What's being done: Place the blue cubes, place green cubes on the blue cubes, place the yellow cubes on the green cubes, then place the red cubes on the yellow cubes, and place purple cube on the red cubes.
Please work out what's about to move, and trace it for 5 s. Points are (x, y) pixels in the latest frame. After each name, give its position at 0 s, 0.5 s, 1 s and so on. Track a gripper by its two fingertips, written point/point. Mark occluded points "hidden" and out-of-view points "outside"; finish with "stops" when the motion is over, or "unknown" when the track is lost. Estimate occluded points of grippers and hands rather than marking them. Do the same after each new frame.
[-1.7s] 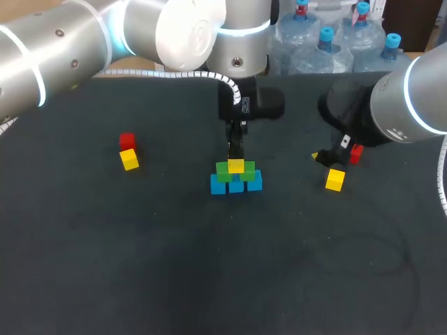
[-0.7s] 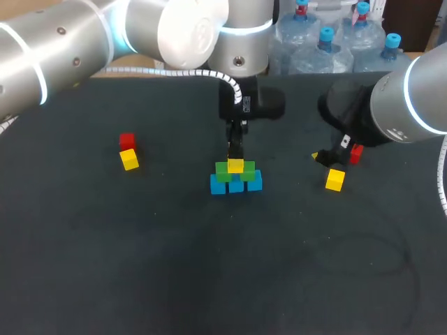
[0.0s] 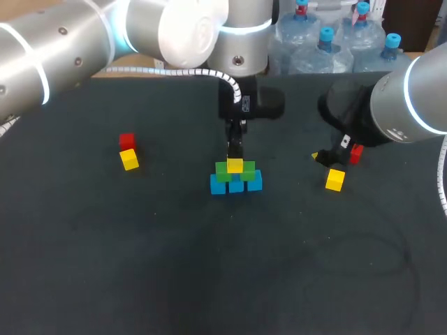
yellow cube: (129, 160) (129, 160) (129, 160) (129, 160) (129, 160) (129, 160) (129, 160) (129, 160) (130, 162) (132, 164) (152, 159)
robot's left gripper: (234, 155)/(235, 164) (235, 151)/(235, 169) (222, 135)/(224, 157) (185, 137)/(191, 154) (148, 147)/(159, 170) (146, 147)/(156, 173) (124, 143)/(139, 170) (122, 148)/(135, 175) (123, 150)/(134, 175) (127, 154)/(134, 169) (138, 151)/(140, 159)

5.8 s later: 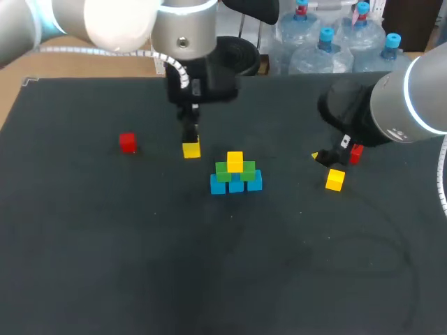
yellow cube: (191, 147) (206, 153) (210, 158) (213, 160) (215, 160) (216, 160) stops
robot's left gripper: (189, 137)/(189, 146) (206, 142)/(206, 152) (209, 150)/(209, 160) (212, 152)/(212, 161) (215, 152)/(215, 161) (217, 152)/(216, 161) (217, 153)/(217, 162) (218, 153)/(217, 162) (219, 153)/(218, 162) (219, 154)/(218, 163) (220, 145)/(217, 172)

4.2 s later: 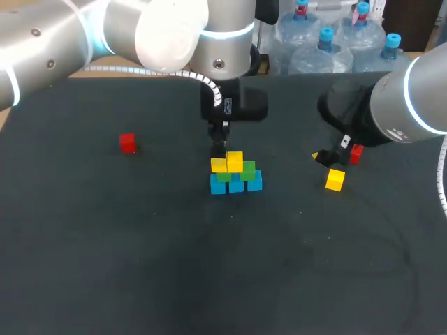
robot's left gripper: (219, 153)/(218, 163) (219, 151)/(218, 167) (215, 136)/(214, 164) (177, 108)/(184, 136) (140, 91)/(158, 122) (122, 94)/(146, 126) (117, 82)/(140, 115) (121, 83)/(142, 116) stops
robot's right gripper: (319, 155)/(338, 116) (319, 155)/(338, 116) (319, 155)/(338, 116) (319, 155)/(338, 116) (319, 155)/(338, 116) (319, 155)/(338, 116) (319, 155)/(338, 116) (319, 155)/(338, 116) (322, 174)/(338, 135) (337, 181)/(347, 144) (331, 187)/(337, 153)

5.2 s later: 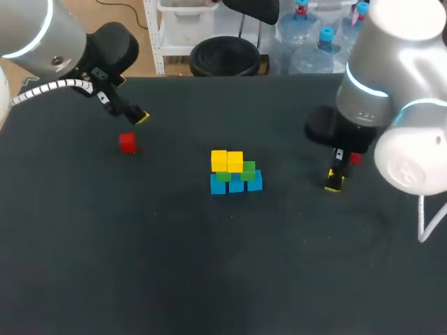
yellow cube: (335, 180) (327, 174) (319, 167) (310, 162) (298, 160) (286, 159) (267, 158) (260, 160) (257, 158) stops
robot's right gripper: (332, 188)/(338, 156) (335, 183)/(339, 165) (327, 174)/(328, 162) (310, 166)/(309, 154) (290, 164)/(289, 151) (289, 163)/(287, 150) (268, 163)/(266, 150) (262, 164)/(259, 152) (258, 163)/(255, 151) (261, 162)/(259, 151) (257, 162)/(254, 150)

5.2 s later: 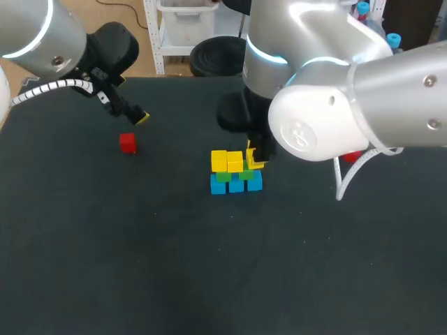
robot's right gripper: (257, 163)/(254, 151) (255, 164)/(252, 153) (253, 164)/(250, 153) (253, 164)/(249, 153) (253, 170)/(247, 148) (258, 167)/(251, 133) (301, 154)/(300, 120) (328, 160)/(332, 128) (347, 166)/(356, 137) (352, 170)/(361, 141) (351, 169)/(359, 143)

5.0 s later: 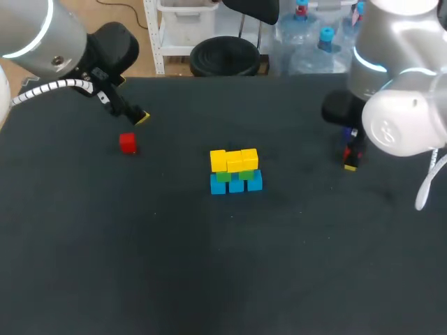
red cube: (353, 154) (348, 151) (326, 135) (300, 126) (281, 132) (263, 139) (251, 142) (244, 144) (242, 147) stops
robot's right gripper: (351, 169)/(359, 143) (350, 160)/(352, 150) (327, 138)/(328, 126) (300, 129)/(299, 116) (271, 135)/(268, 121) (264, 142)/(261, 129) (254, 146)/(252, 134) (246, 151)/(243, 140) (244, 153)/(241, 143) stops

